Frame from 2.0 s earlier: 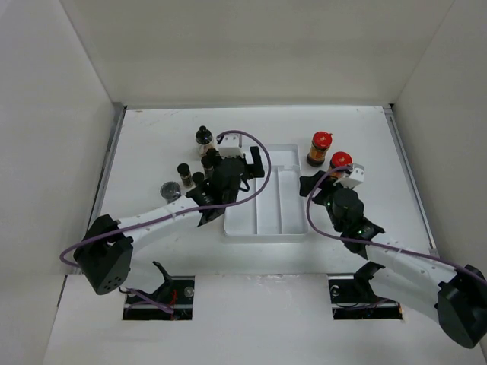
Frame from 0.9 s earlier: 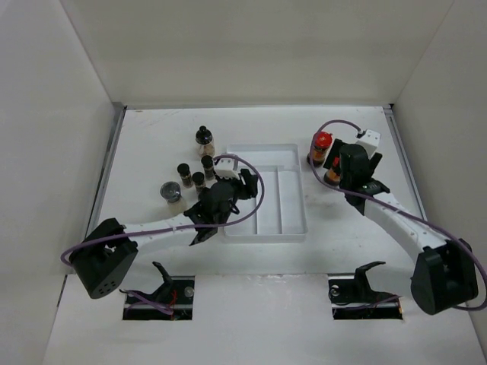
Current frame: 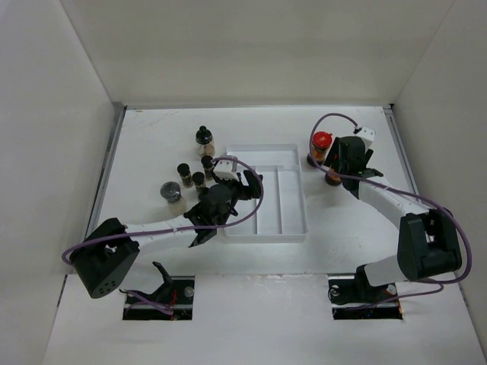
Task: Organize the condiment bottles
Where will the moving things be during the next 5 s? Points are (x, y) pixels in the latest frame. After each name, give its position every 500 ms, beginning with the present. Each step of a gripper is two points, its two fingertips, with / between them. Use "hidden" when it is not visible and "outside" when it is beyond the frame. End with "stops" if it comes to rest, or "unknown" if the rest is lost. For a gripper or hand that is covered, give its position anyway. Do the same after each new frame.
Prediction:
red-lidded sauce jar: (337, 169) (341, 169) (301, 165) (276, 148) (269, 147) stops
red-lidded sauce jar with tab: (319, 149) (319, 149) hidden (319, 149) (319, 149) (319, 149) (319, 149) (319, 149) (317, 148) (303, 140) (291, 144)
robot's right gripper: (333, 158)/(352, 165) (337, 157)/(357, 165) (296, 149)/(316, 151) (269, 134)/(288, 135) (264, 134)/(282, 135) (260, 129)/(284, 131) (311, 118)/(335, 125) (310, 144)/(333, 148) (312, 142)/(330, 145) (298, 132)/(317, 134) (286, 137)/(304, 139)

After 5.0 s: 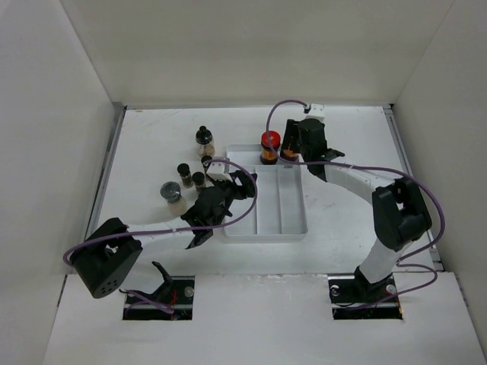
black-capped bottle of tan spice: (205, 142) (205, 142) (205, 142) hidden hidden hidden hidden hidden (242, 136) (240, 149) (239, 151)
robot's left gripper: (237, 172)/(255, 174) (237, 172)/(255, 173) (233, 168)/(251, 169) (205, 132)/(225, 127) (198, 139)/(221, 136) (195, 136)/(216, 133) (197, 138)/(212, 136) (207, 112)/(225, 110) (236, 127)/(253, 128) (233, 141)/(249, 142) (228, 144)/(251, 144)
robot's right gripper: (286, 137)/(304, 139) (282, 140)/(302, 142) (302, 137)/(309, 138) (306, 171)/(314, 173) (297, 173)/(315, 177) (293, 176)/(312, 179) stops

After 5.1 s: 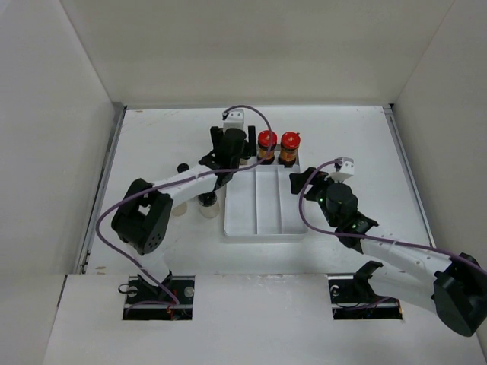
black-capped bottle of white powder: (208, 203) (208, 203) hidden hidden hidden hidden hidden hidden (268, 173) stops
robot's left gripper: (226, 141)/(250, 141) (200, 160)/(226, 159) (198, 194)/(223, 197) (197, 194)/(221, 195) (200, 192)/(218, 192) (208, 174)/(228, 175) (253, 165)/(271, 169) (260, 167)/(277, 171) (248, 154)/(274, 157) (165, 177)/(192, 167) (155, 193)/(180, 182)

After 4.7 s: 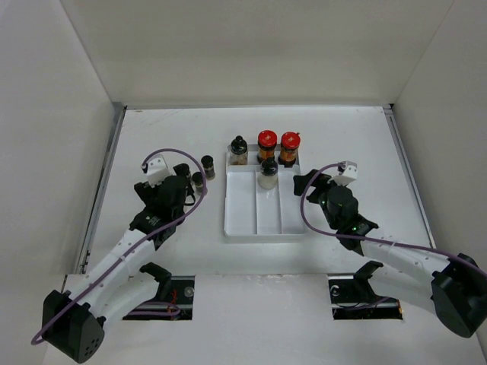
robot's left gripper: (154, 191)/(179, 180) (159, 194)/(180, 185) (163, 184)/(182, 177) (228, 176)/(247, 177) (260, 180)/(279, 183) (262, 181)/(286, 187) (212, 158)/(236, 156) (189, 169)/(212, 164) (191, 175)/(207, 171) (194, 175)/(206, 173) (222, 158)/(234, 157)
robot's right gripper: (295, 176)/(317, 181) (295, 177)/(316, 182) (294, 177)/(316, 182) (297, 174)/(318, 179) (303, 171)/(324, 178) (304, 171)/(324, 178) (305, 171)/(323, 178) (309, 174)/(317, 177) (306, 173)/(321, 179) stops

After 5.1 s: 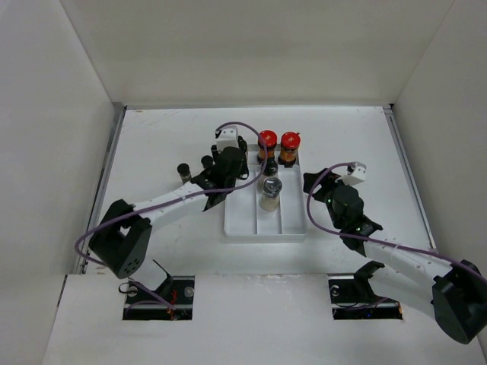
small black-capped spice jar: (208, 167) (208, 167) (208, 167) hidden hidden hidden hidden hidden hidden (240, 189) (240, 189)
robot's left gripper: (230, 159)/(242, 158) (235, 164)/(250, 164) (219, 158)/(240, 156) (198, 162)/(217, 157) (201, 161)/(214, 158) (201, 161)/(212, 159) (221, 167)/(233, 167) (233, 178)/(245, 179) (232, 180)/(249, 182) (207, 169)/(230, 167) (172, 173)/(193, 166)

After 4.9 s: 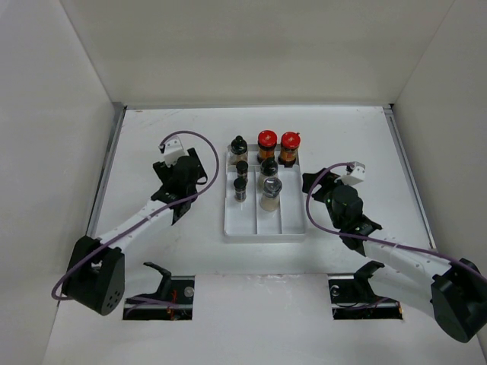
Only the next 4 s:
robot's left gripper: (171, 172)/(193, 164) (173, 173)/(189, 167) (181, 170)/(193, 167) (207, 178)/(220, 177) (232, 202)/(244, 205) (233, 204)/(253, 209) (212, 184)/(242, 186) (169, 187)/(190, 170) (177, 196)/(196, 178)
robot's right gripper: (304, 174)/(321, 179) (303, 175)/(320, 180) (303, 175)/(319, 180) (303, 175)/(319, 181) (303, 175)/(319, 181) (303, 175)/(319, 181) (311, 177)/(313, 177) (317, 173)/(324, 177) (326, 175)/(330, 177)

